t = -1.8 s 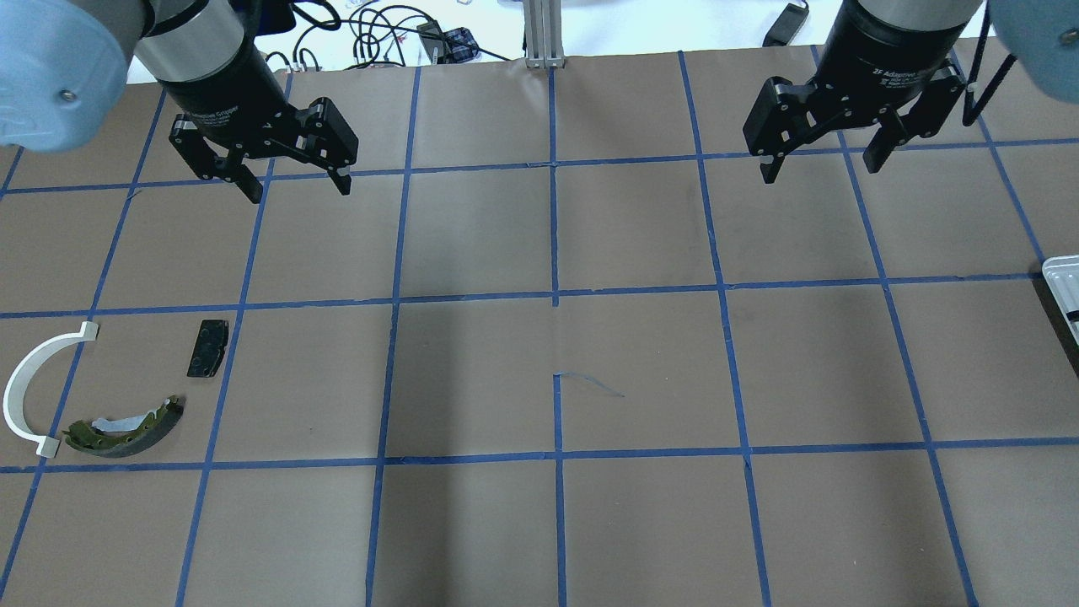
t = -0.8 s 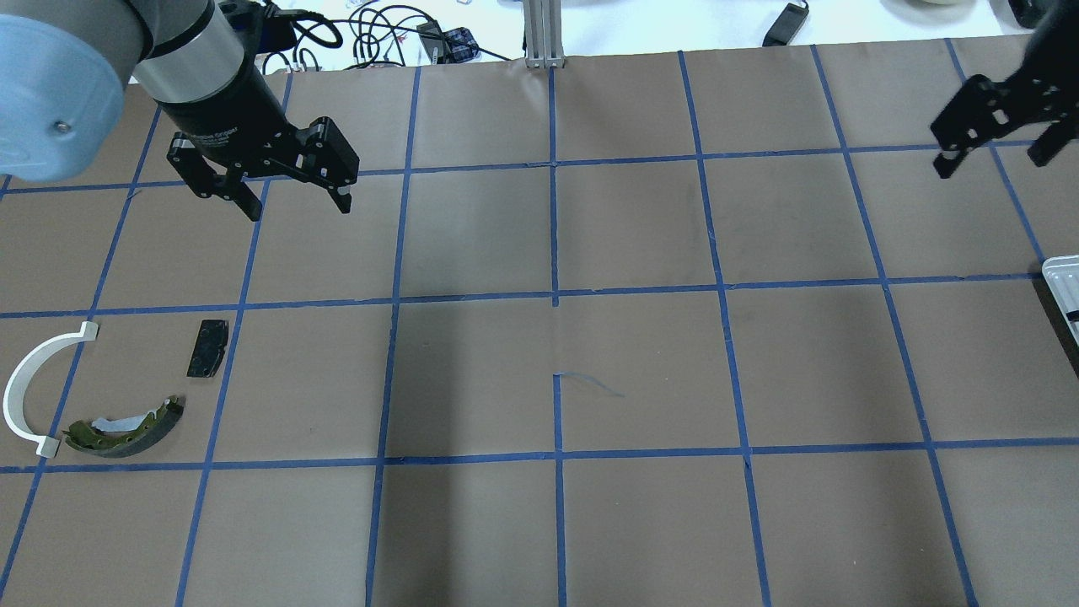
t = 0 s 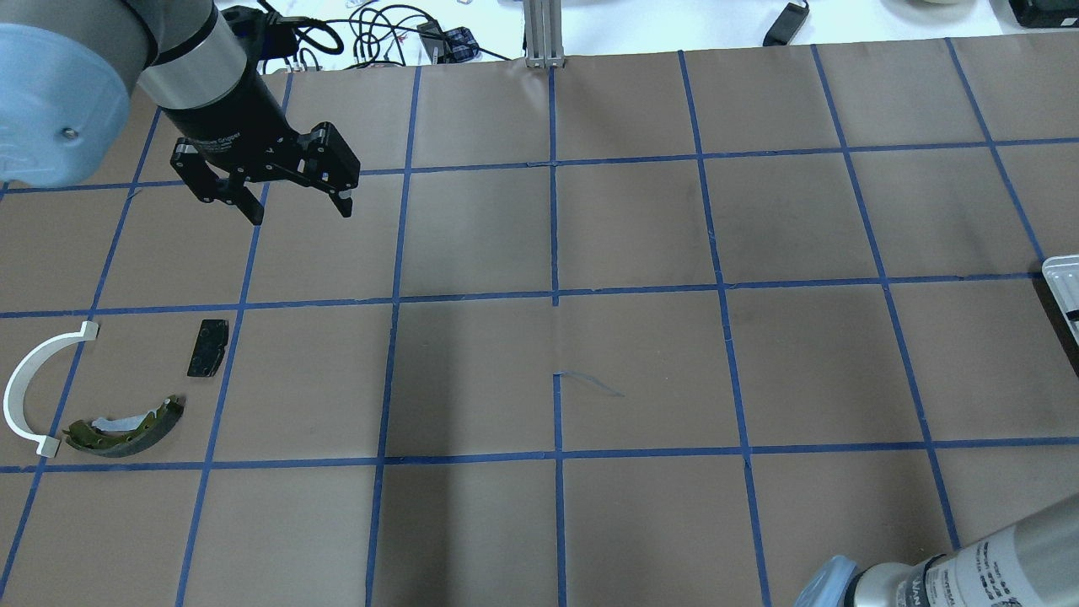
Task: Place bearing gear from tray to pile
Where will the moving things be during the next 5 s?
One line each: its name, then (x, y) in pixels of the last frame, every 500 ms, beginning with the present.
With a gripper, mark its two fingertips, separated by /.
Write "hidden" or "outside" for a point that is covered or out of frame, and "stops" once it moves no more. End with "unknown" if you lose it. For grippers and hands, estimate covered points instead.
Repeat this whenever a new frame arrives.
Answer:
small black bearing gear: hidden hidden hidden hidden hidden hidden hidden (793, 194) (597, 268) (518, 326) (516, 334)
robot's right gripper: outside outside outside outside outside outside (1044, 204)/(1060, 198) (796, 181)/(812, 177) (572, 278)/(588, 276) (518, 337)/(534, 336) (519, 299)/(568, 297)

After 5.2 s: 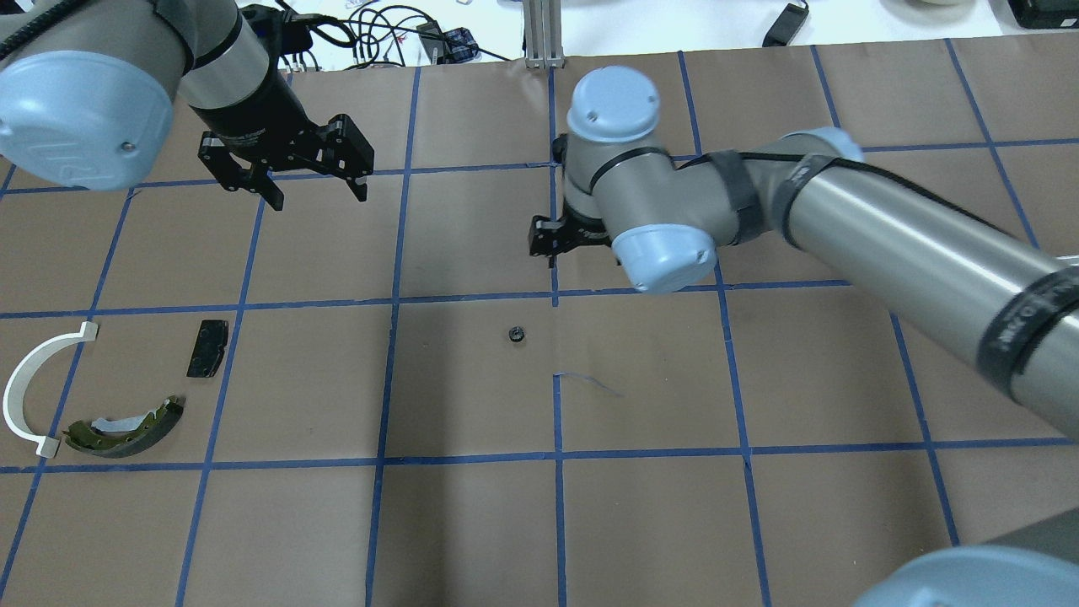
small black bearing gear: (516, 334) (516, 334) (516, 334) (516, 334) (516, 334) (516, 333) (515, 328) (513, 323) (487, 297) (366, 253) (232, 286)
small black bearing gear: hidden hidden (1074, 315) (1074, 315) (1074, 315) (1074, 315) (1074, 315) (1074, 315) (1074, 315) (1074, 309) (1074, 287)
robot's left gripper: (287, 205)/(363, 196) (379, 219)/(449, 215) (464, 268)/(528, 270) (485, 306)/(543, 309) (497, 324)/(543, 326) (497, 331)/(539, 334) (503, 335)/(532, 337) (510, 333)/(525, 334) (483, 298)/(499, 299) (352, 235)/(367, 234) (197, 267)/(212, 266)
robot's right gripper: (560, 265)/(620, 262) (749, 190)/(814, 172) (922, 197)/(981, 164) (1072, 266)/outside outside outside outside outside outside outside outside

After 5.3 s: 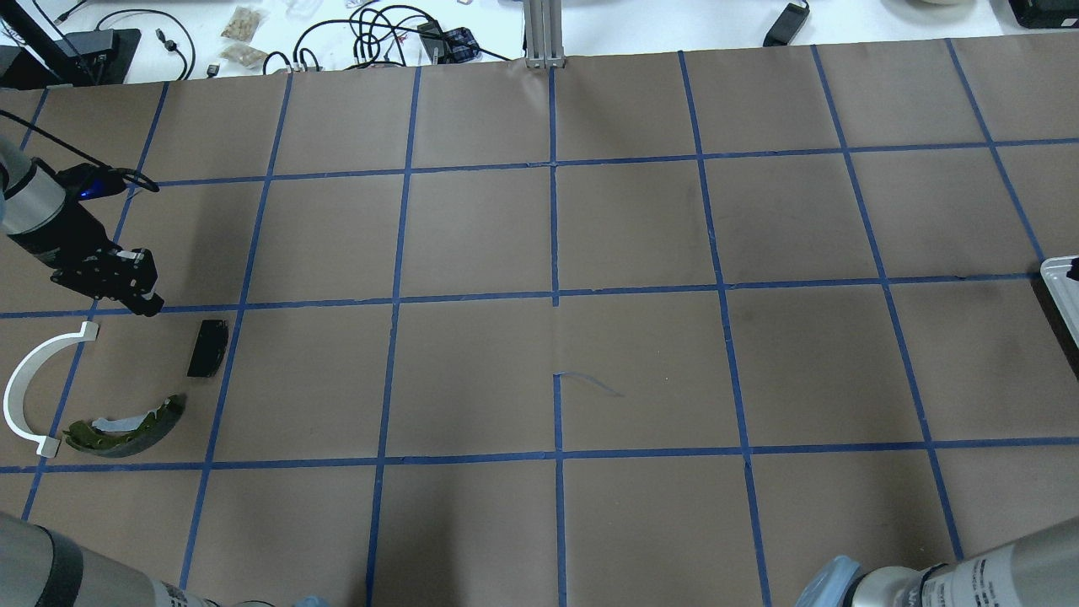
small black bearing gear: (150, 307) (158, 338) (166, 350) (157, 359) (157, 361) (157, 361) (157, 361) (157, 361) hidden hidden hidden
small black bearing gear: (1074, 273) (934, 242) (766, 231) (647, 256) hidden (496, 337) stops
robot's left gripper: (148, 308)/(162, 306) (156, 342)/(169, 340) (161, 352)/(175, 350) (151, 359)/(165, 358) (145, 344)/(182, 342) (173, 278)/(234, 276) (283, 249)/(344, 248) (401, 264)/(463, 263) (460, 304)/(520, 306) (469, 326)/(522, 327) (478, 335)/(516, 335)
robot's right gripper: outside (943, 234)/(950, 227) (779, 234)/(789, 230) (622, 286)/(632, 285) (522, 333)/(532, 334) (498, 312)/(533, 316) (630, 223)/(699, 218) (740, 187)/(823, 173) (754, 191)/(843, 179) (760, 192)/(852, 185) (751, 190)/(844, 190)

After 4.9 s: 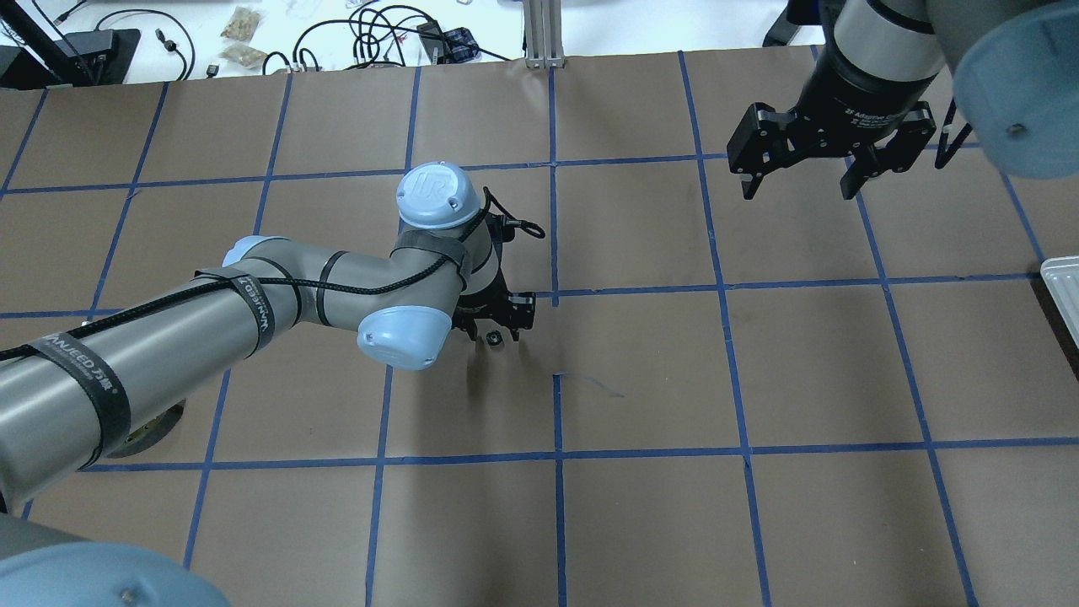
small black bearing gear: (494, 337) (494, 337) (493, 336) (463, 314) (363, 267) (200, 272) (137, 313) (124, 339) (125, 355) (134, 363) (137, 366)
robot's left gripper: (476, 335)/(517, 334) (477, 336)/(515, 336) (486, 338)/(504, 338) (470, 318)/(485, 317) (355, 264)/(371, 263) (194, 274)/(210, 273) (120, 320)/(135, 318) (121, 346)/(135, 344) (121, 359)/(135, 357) (123, 363)/(139, 359) (100, 352)/(142, 344)
robot's right gripper: (752, 191)/(844, 189) (753, 184)/(845, 184) (753, 182)/(845, 182) (753, 182)/(845, 182) (742, 183)/(834, 181) (763, 175)/(858, 169) stops

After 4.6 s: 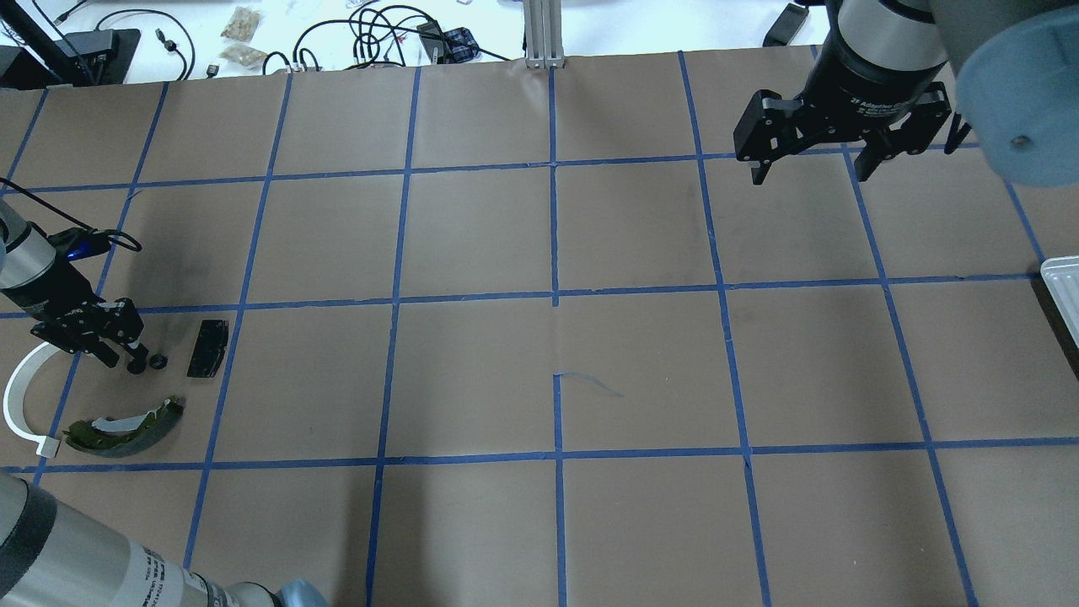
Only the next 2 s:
robot's left gripper: (121, 363)/(142, 359) (89, 335)/(138, 327) (118, 220)/(181, 218) (197, 169)/(271, 172) (287, 172)/(368, 172)

